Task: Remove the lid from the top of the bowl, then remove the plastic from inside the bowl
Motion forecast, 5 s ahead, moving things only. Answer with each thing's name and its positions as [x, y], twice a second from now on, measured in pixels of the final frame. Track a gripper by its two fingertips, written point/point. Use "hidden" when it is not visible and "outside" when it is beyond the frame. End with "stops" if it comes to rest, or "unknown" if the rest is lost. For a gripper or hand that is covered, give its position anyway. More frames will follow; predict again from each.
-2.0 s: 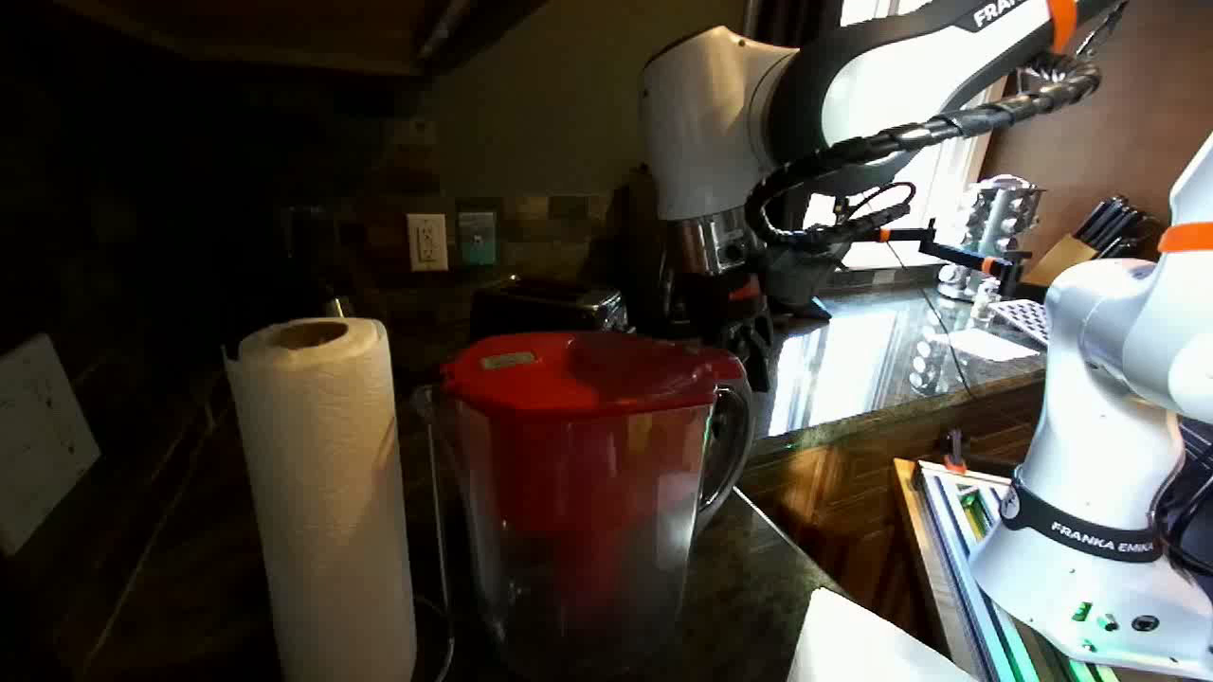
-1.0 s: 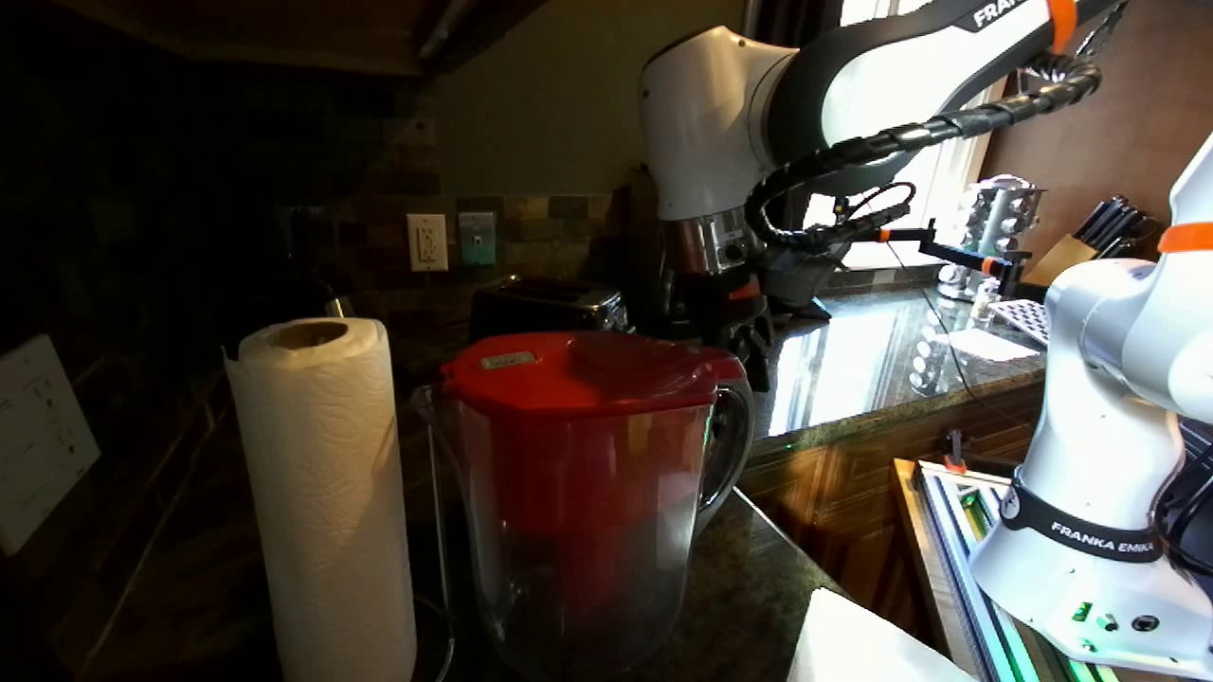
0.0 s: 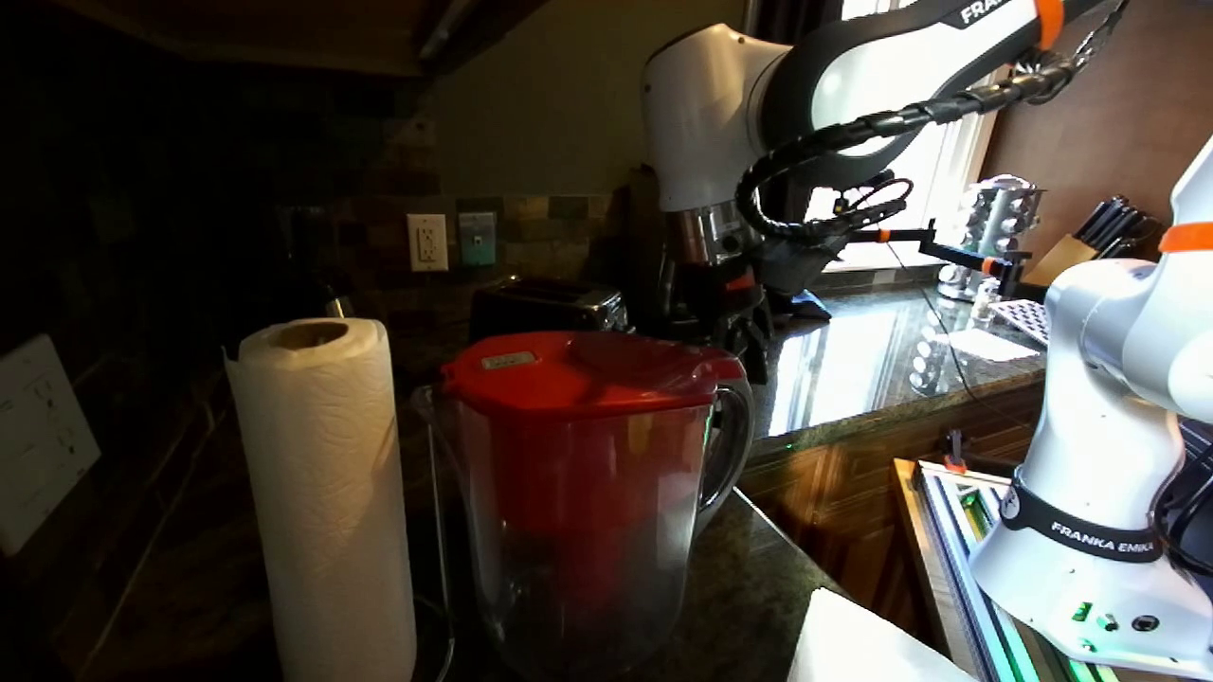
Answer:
gripper: [754, 380]/[720, 419] [753, 376]/[719, 416] [741, 345]/[721, 379] [735, 326]/[732, 352] [732, 320]/[737, 345] [732, 320]/[736, 344] [734, 319]/[741, 340] [722, 327]/[725, 348] [718, 340]/[713, 359] [719, 351]/[707, 364] [715, 351]/[699, 361]

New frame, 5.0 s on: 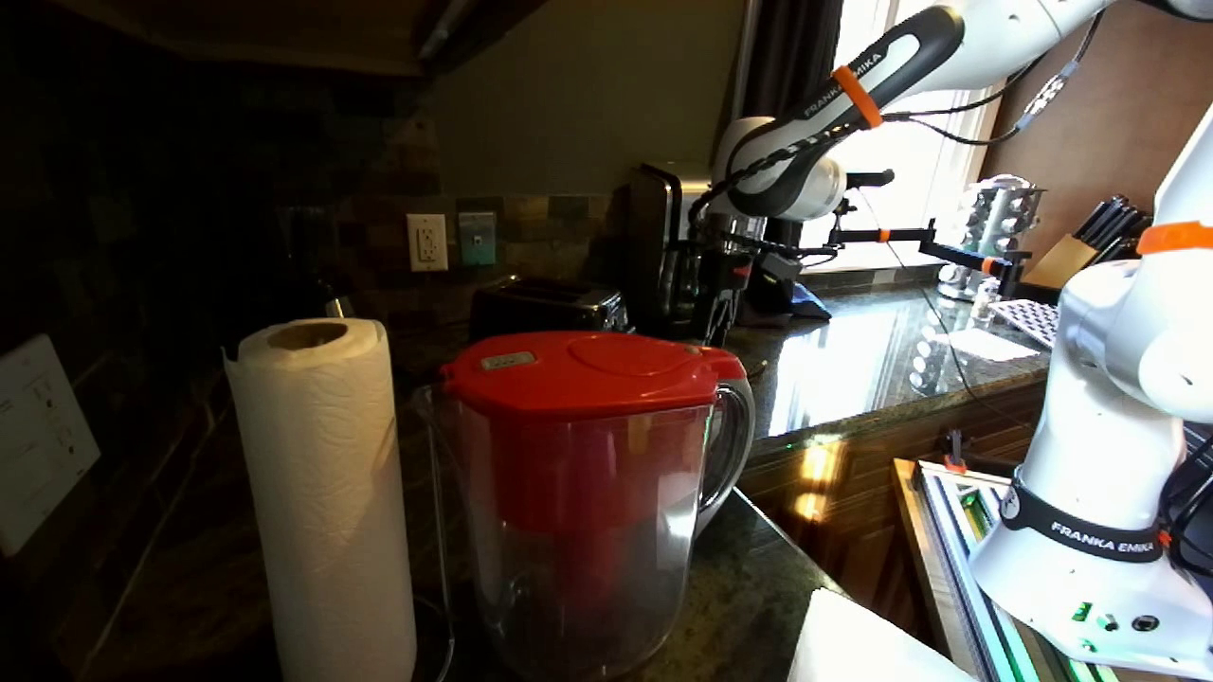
red lid: hidden hidden hidden [699, 385] [699, 379] [698, 374] [699, 363] [709, 340] [721, 325] stops
gripper: [715, 351]/[699, 361] [711, 364]/[702, 370] [706, 363]/[702, 366] [703, 361]/[701, 363] [698, 360]/[697, 360] [696, 359]/[694, 360] [698, 345]/[697, 345] [714, 320]/[712, 320] [734, 309]/[732, 309] [739, 303]/[737, 303] [748, 291]/[746, 292]

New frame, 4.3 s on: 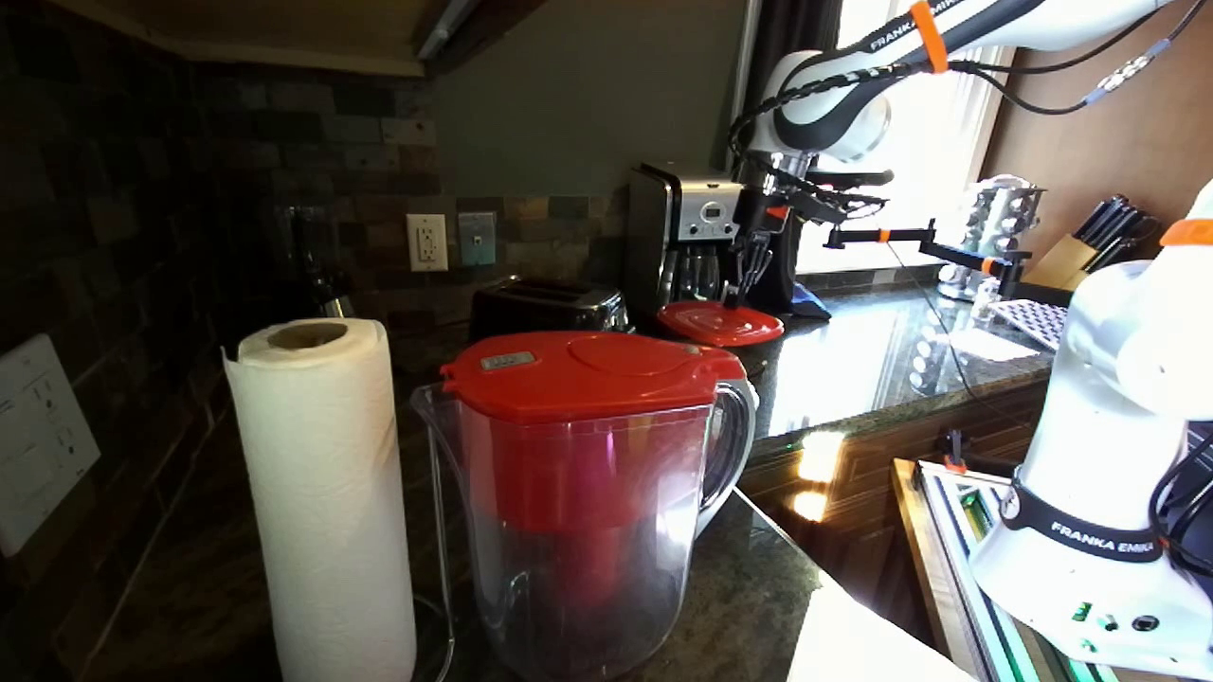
red lid: [722, 324] [723, 329] [725, 333] [726, 340] [724, 354] [719, 364] stops
gripper: [735, 308]/[732, 308] [750, 291]/[748, 291] [738, 305]/[736, 305] [735, 317]/[734, 318] [732, 331]/[730, 332] [729, 343]/[726, 346] [728, 328]/[715, 341] [725, 306]/[711, 322] [730, 317]/[717, 333] [730, 341]/[712, 360] [727, 362]/[707, 382]

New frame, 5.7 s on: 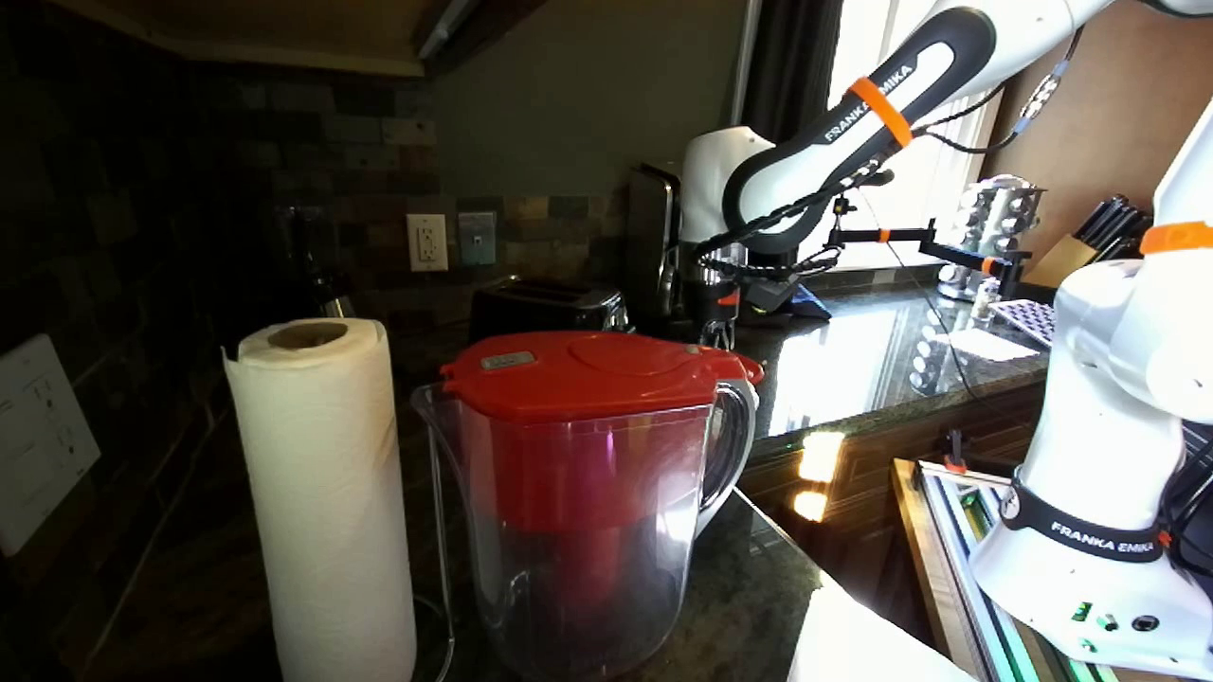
gripper: [716, 379]/[696, 401] [705, 391]/[684, 414] [707, 399]/[684, 423] [705, 399]/[679, 422] [690, 398]/[661, 422] [691, 403]/[662, 425] [689, 416]/[670, 430] [680, 416]/[670, 423] [677, 412]/[670, 417] [672, 403]/[670, 404] [679, 389]/[678, 389]

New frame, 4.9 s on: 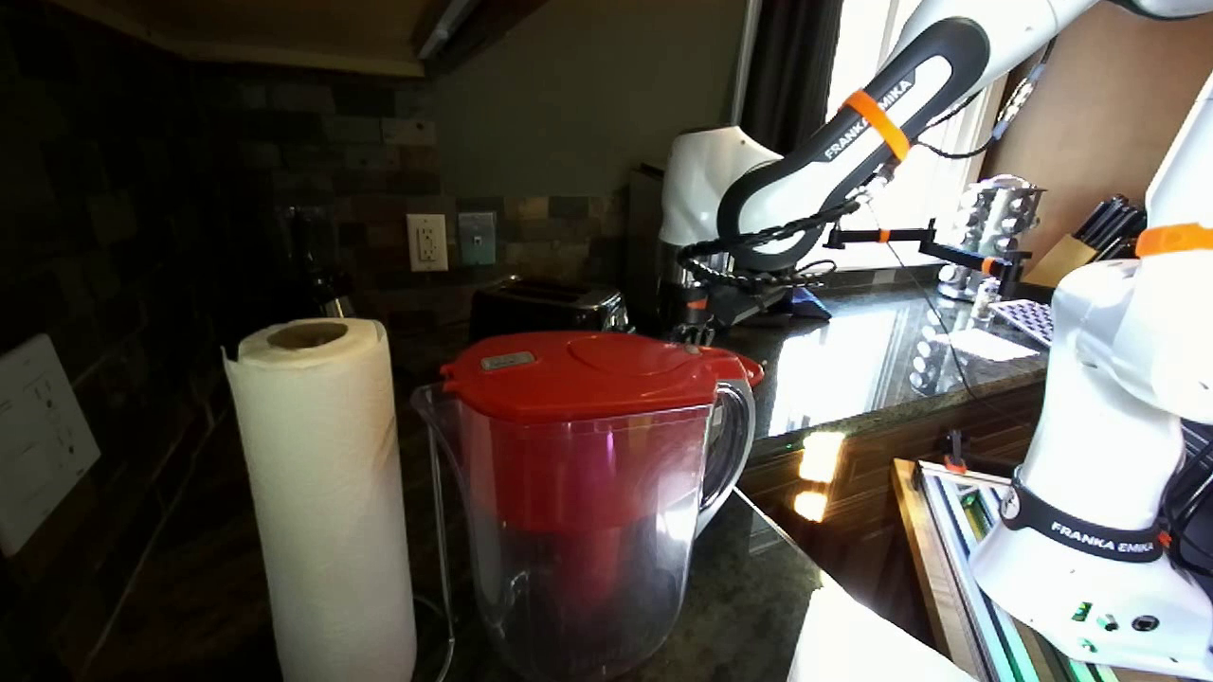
clear plastic bag with orange contents: hidden hidden [697, 351] [714, 334] [739, 335] [764, 336] [778, 343] [777, 359] [776, 374] [776, 387] [777, 395]
gripper: [676, 393]/[676, 393] [681, 370]/[680, 370] [691, 338]/[691, 338] [710, 316]/[710, 316] [741, 317]/[741, 317] [764, 326]/[764, 327] [783, 334]/[783, 334] [780, 352]/[780, 352] [789, 372]/[788, 372] [798, 375]/[788, 379] [809, 363]/[773, 376]

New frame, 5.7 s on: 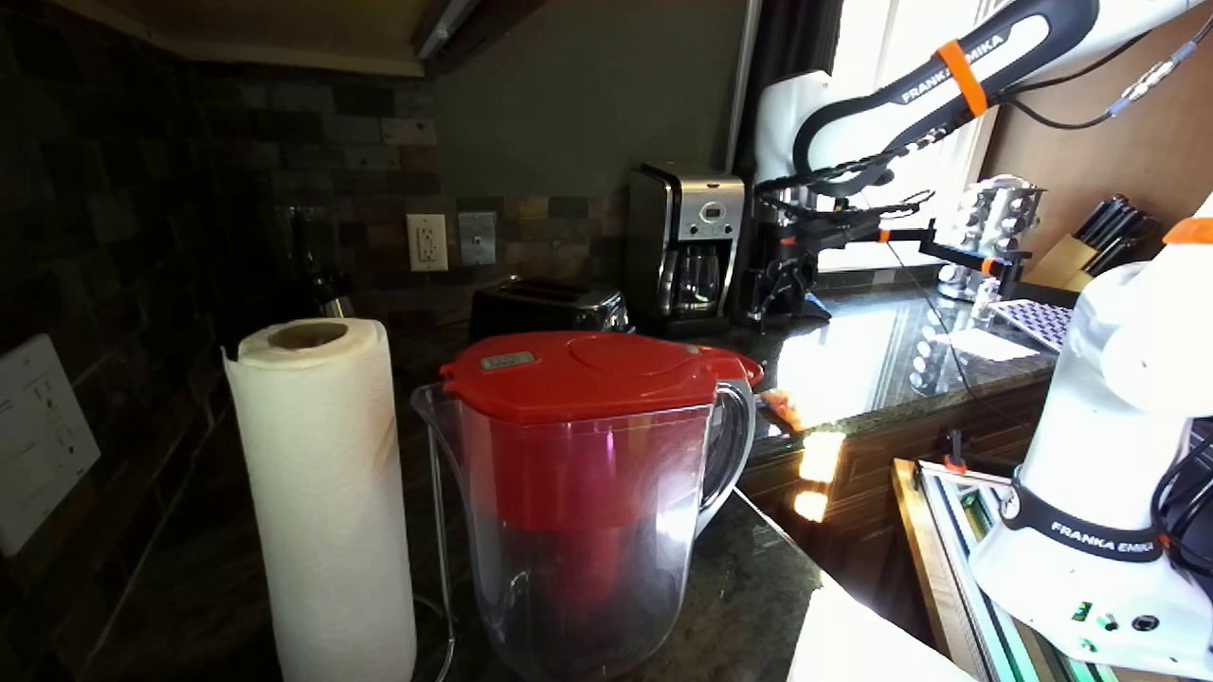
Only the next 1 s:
gripper: [796, 314]/[760, 331] [806, 281]/[784, 300] [802, 261]/[789, 280]

